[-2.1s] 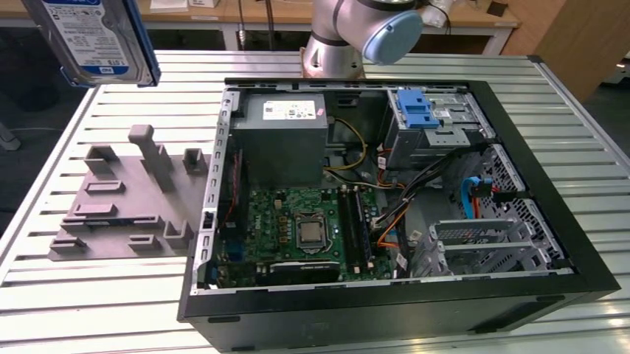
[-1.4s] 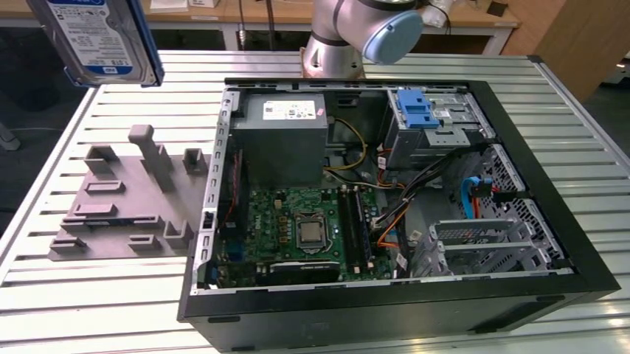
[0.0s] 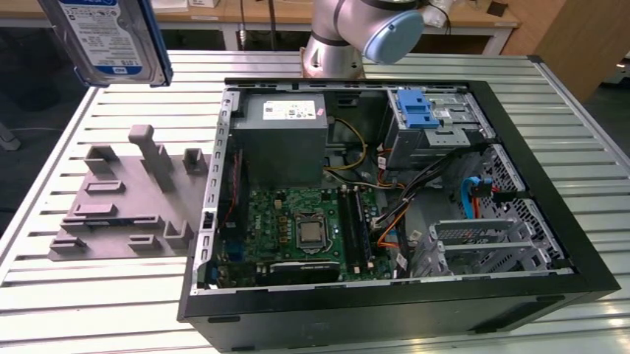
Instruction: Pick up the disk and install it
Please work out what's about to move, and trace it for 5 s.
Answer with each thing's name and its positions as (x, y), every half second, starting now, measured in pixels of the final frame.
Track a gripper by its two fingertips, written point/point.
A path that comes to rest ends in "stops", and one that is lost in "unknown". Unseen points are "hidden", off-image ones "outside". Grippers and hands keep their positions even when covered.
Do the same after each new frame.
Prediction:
hard disk in blue caddy: (99, 21) (103, 21) (105, 21) (107, 21) (109, 21) (112, 21) (113, 21) (114, 21) (116, 21) stops

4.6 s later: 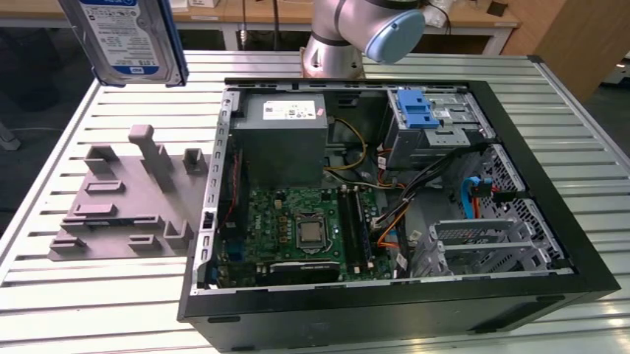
hard disk in blue caddy: (118, 21) (121, 21) (124, 21) (127, 21) (130, 22) (133, 22) (136, 22) (138, 22) (140, 22) (142, 24) (145, 26)
gripper: outside outside outside outside outside outside outside outside outside stops

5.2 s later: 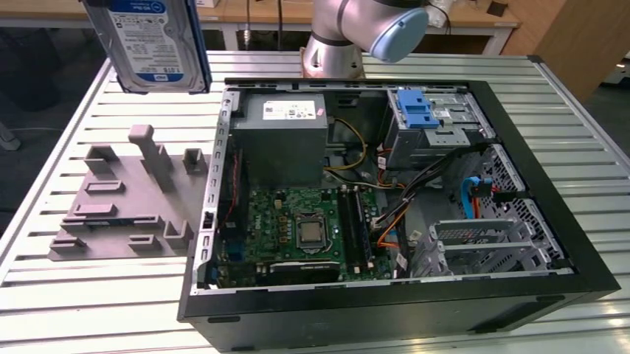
hard disk in blue caddy: (146, 27) (151, 29) (157, 30) (163, 30) (169, 30) (175, 30) (180, 30) (184, 30) (187, 30) (190, 30) (192, 30)
gripper: outside/(107, 5) outside/(113, 7) outside/(119, 9) outside/(126, 9) outside/(133, 9) outside/(139, 10) outside/(145, 10) outside/(149, 10) outside/(153, 10) outside/(157, 10) outside/(160, 10)

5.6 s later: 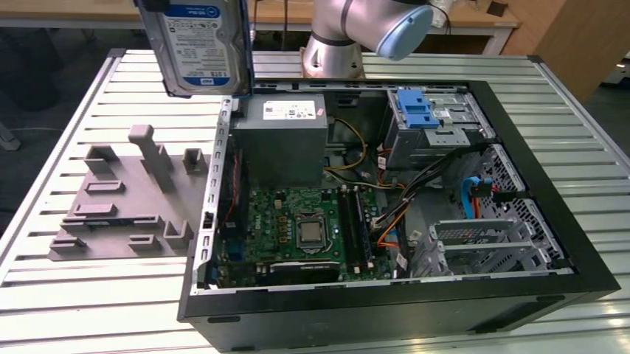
hard disk in blue caddy: (196, 30) (198, 30) (199, 30) (201, 30) (202, 30) (204, 30) (205, 30) (208, 30) (211, 30) (213, 30) (216, 31)
gripper: outside/(163, 10) outside/(165, 10) outside/(166, 10) outside/(167, 10) outside/(169, 10) outside/(170, 10) outside/(173, 10) outside/(176, 10) outside/(179, 11) outside/(181, 11) outside/(185, 11)

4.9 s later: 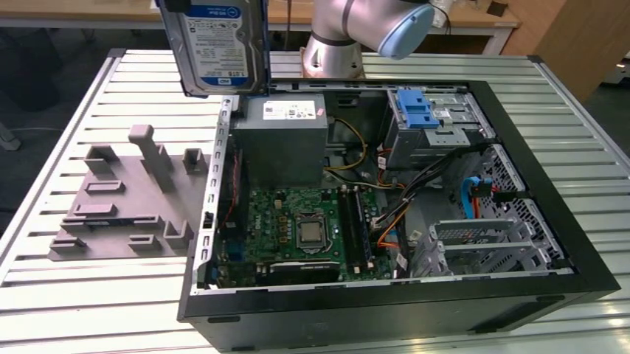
hard disk in blue caddy: (216, 30) (219, 32) (222, 33) (225, 35) (227, 36) (229, 37) (232, 38) (235, 39) (238, 40) (241, 40) (247, 43)
gripper: outside/(184, 11) outside/(187, 11) outside/(192, 11) (199, 2)/(194, 14) (199, 5)/(195, 17) (201, 6)/(197, 18) (204, 6)/(199, 19) (207, 7)/(203, 19) (209, 8)/(205, 20) (213, 9)/(209, 21) (217, 10)/(214, 23)

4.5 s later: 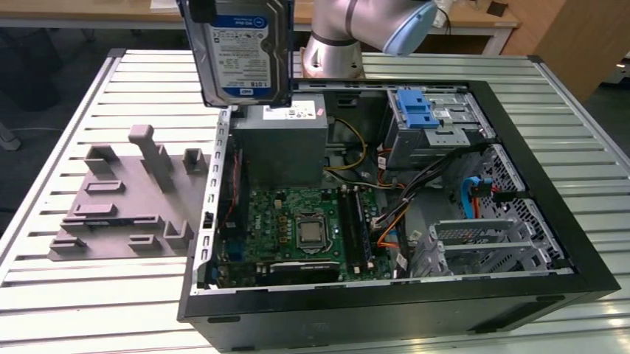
hard disk in blue caddy: (241, 40) (247, 43) (252, 45) (260, 47) (266, 49) (273, 50) (279, 52) (287, 54) (295, 56) (297, 59) (300, 62)
gripper: (213, 9)/(209, 21) (217, 10)/(214, 23) (223, 13)/(220, 26) (230, 16)/(227, 29) (237, 17)/(234, 31) (243, 19)/(240, 32) (250, 19)/(248, 33) (258, 21)/(257, 34) (267, 23)/(266, 37) stops

